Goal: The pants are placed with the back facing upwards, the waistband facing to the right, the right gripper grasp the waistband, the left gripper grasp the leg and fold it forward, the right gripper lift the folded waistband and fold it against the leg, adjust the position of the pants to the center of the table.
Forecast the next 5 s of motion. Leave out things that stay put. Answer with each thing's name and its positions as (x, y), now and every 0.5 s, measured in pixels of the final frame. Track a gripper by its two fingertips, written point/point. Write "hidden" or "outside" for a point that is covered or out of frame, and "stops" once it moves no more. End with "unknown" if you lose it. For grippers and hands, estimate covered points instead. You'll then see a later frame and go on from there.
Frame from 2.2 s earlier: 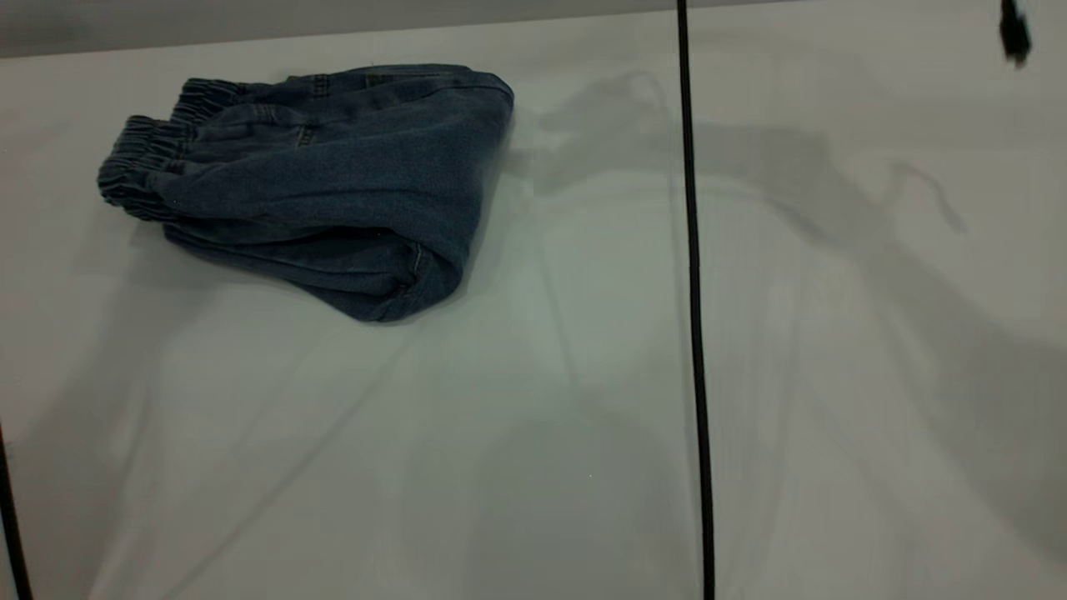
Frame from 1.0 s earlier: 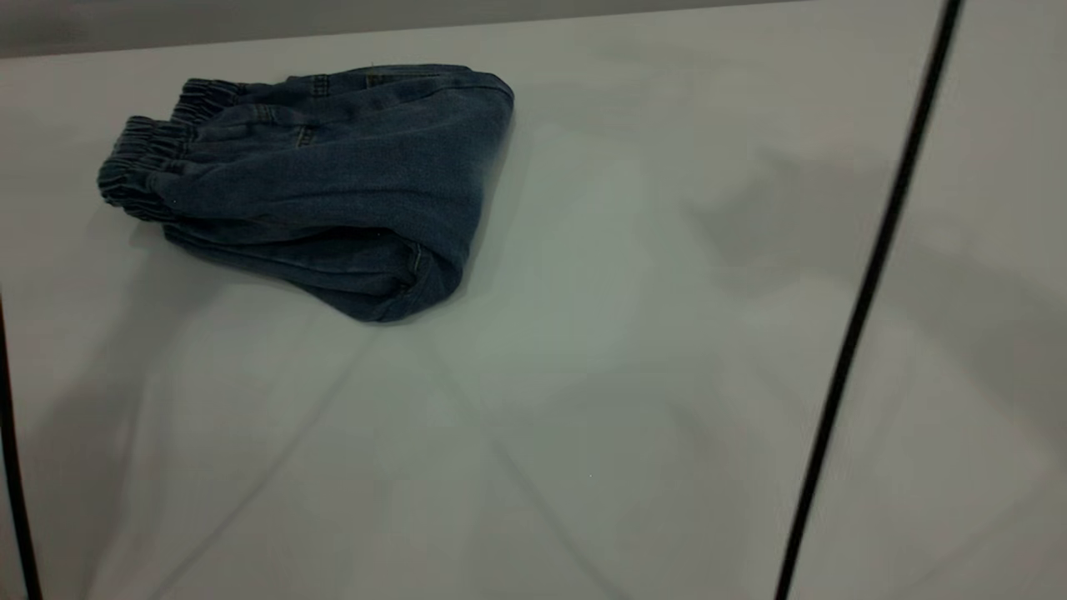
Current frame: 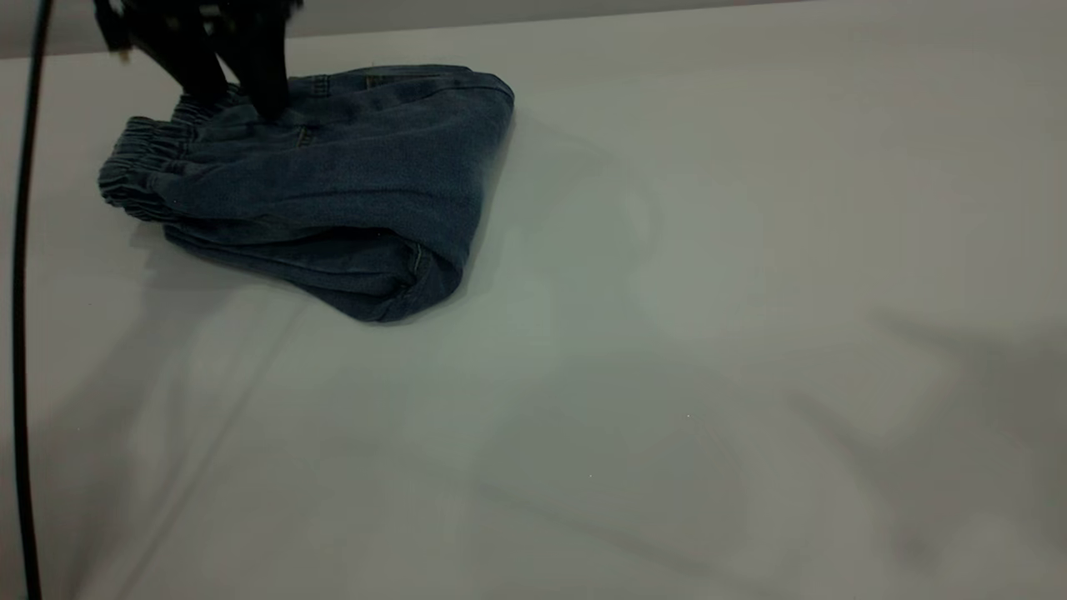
folded blue denim pants: (328, 180) (349, 195) (370, 210) (430, 243) (460, 262) stops
robot's left gripper: (228, 101)/(279, 113) (279, 177)/(315, 198) (326, 214)/(364, 229) (393, 260)/(443, 272) (373, 218)/(420, 239) (426, 127)/(474, 144) (459, 182)/(503, 204) (455, 189)/(495, 215) outside/(486, 18) outside outside

